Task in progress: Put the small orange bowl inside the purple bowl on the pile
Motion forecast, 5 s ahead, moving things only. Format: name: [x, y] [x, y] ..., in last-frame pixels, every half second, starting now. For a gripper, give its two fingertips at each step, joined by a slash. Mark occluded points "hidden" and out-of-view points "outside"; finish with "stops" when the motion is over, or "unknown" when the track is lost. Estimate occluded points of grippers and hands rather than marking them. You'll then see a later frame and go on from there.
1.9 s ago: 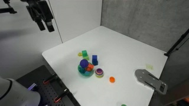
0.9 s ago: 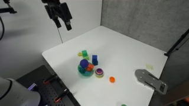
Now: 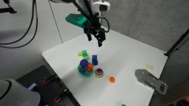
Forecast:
gripper: [100, 47]/[90, 41] [112, 65]/[103, 57] [119, 81]/[108, 71] [121, 85]/[110, 74] [123, 92]/[112, 81] [128, 103]/[118, 91] outside/[121, 95] outside/[119, 98] outside/[117, 99] outside/[118, 102] [120, 102]/[119, 101]

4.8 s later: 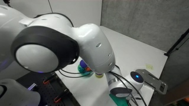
gripper: [120, 104]/[119, 103] [118, 94]/[117, 93] [110, 78]/[109, 78] [103, 70]/[102, 70] [99, 69]/[98, 68] [98, 69]/[97, 69] [98, 70]/[98, 69] [98, 69]/[98, 69] [98, 69]/[98, 69] [100, 70]/[96, 68] [102, 68]/[96, 64]

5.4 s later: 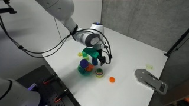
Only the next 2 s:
gripper: [101, 65]/[94, 61] [96, 60]/[89, 54] [91, 54]/[84, 47] [88, 48]/[80, 42] [82, 43]/[75, 37]

